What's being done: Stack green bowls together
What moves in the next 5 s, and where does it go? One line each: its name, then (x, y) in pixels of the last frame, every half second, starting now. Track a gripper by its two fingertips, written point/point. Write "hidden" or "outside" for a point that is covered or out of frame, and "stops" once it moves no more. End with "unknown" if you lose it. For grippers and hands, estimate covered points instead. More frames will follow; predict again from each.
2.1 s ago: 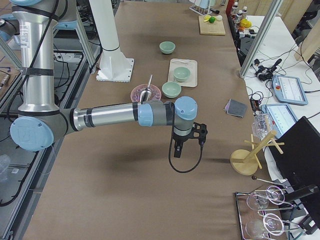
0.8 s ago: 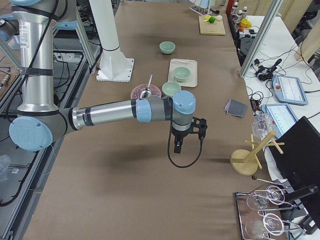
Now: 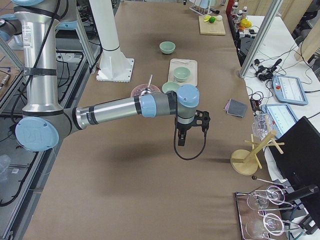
light green bowl: (167, 47) (167, 47) (167, 47) (167, 47) (168, 45) (168, 43) (173, 42) (177, 43) (179, 43) (181, 45) (181, 47)
robot's left gripper: (184, 4)/(184, 6) (181, 18)/(182, 21) (172, 34)/(172, 37) (167, 41)/(166, 44) (165, 44)/(165, 46) (166, 42)/(166, 42) (170, 39)/(171, 39) (175, 41)/(175, 41) (177, 42)/(177, 42) (177, 42)/(178, 43) (178, 44)/(178, 44)
robot's right gripper: (182, 127)/(181, 143) (182, 120)/(180, 136) (181, 113)/(179, 127) (181, 109)/(180, 124) (182, 103)/(182, 117) (181, 99)/(182, 112) (181, 89)/(183, 101) (181, 88)/(186, 99) (179, 90)/(186, 100) (178, 88)/(184, 98) (177, 92)/(178, 94)

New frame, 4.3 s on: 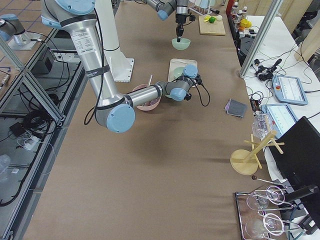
light green bowl: (181, 44) (181, 46) (181, 48) (182, 53) (182, 61) (182, 65) (182, 68) (182, 71) (182, 72) (182, 72) hidden
light green bowl: (171, 89) hidden hidden hidden hidden hidden hidden hidden hidden (197, 56) (194, 57)
robot's left gripper: (177, 42)/(178, 42) (178, 44)/(178, 44) (178, 45)/(178, 45) (177, 51)/(177, 51) (179, 59)/(179, 59) (179, 62)/(179, 63) (180, 63)/(180, 63) (183, 60)/(185, 61) (191, 44)/(195, 45) (192, 33)/(195, 34) (193, 30)/(196, 31)
robot's right gripper: (178, 88)/(185, 98) (177, 91)/(180, 96) (180, 93)/(180, 93) (190, 93)/(190, 93) (197, 93)/(197, 94) (200, 90)/(201, 91) (201, 90)/(201, 91) (202, 86)/(202, 86) (203, 76)/(203, 77) (200, 69)/(200, 70) (192, 67)/(191, 67)

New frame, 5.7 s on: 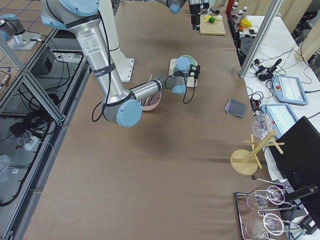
light green bowl: (187, 63) (185, 63) (183, 63) hidden hidden hidden hidden (182, 71) stops
robot's left gripper: (193, 30)/(196, 31) (193, 30)/(197, 31) (194, 30)/(197, 31) (194, 30)/(197, 31) (194, 30)/(197, 31) (194, 29)/(198, 30) (200, 15)/(203, 16) outside outside outside outside
robot's right gripper: (184, 74)/(184, 74) (183, 74)/(183, 74) (181, 74)/(181, 74) (181, 74)/(181, 74) (184, 70)/(182, 78) (190, 66)/(188, 79) (208, 72)/(206, 85) (215, 101)/(217, 115) (197, 147)/(201, 163) (167, 171)/(168, 189) (173, 162)/(173, 180)

